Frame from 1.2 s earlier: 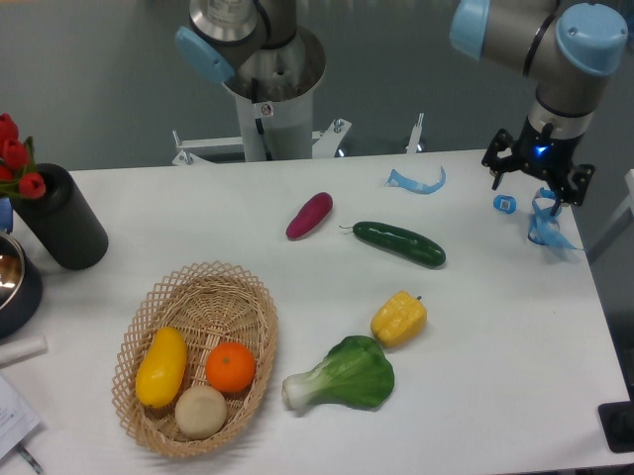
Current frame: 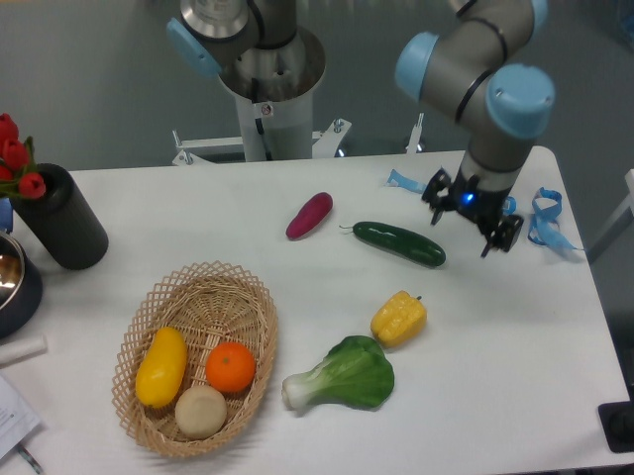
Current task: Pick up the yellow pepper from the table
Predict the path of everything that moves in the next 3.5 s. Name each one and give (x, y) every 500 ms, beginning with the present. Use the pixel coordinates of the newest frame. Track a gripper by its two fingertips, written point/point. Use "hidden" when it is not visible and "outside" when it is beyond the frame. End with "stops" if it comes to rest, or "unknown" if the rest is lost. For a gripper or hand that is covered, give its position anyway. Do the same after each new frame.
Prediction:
yellow pepper: (398, 319) (398, 319) (398, 319) (398, 319) (396, 320) (413, 310) (455, 286) (478, 272)
gripper: (483, 251)/(437, 221) (456, 299)/(409, 270) (444, 325)/(398, 295) (426, 337)/(381, 306) (416, 333)/(379, 308) (410, 325)/(391, 312) (464, 289)/(442, 278) (507, 269)/(482, 259)

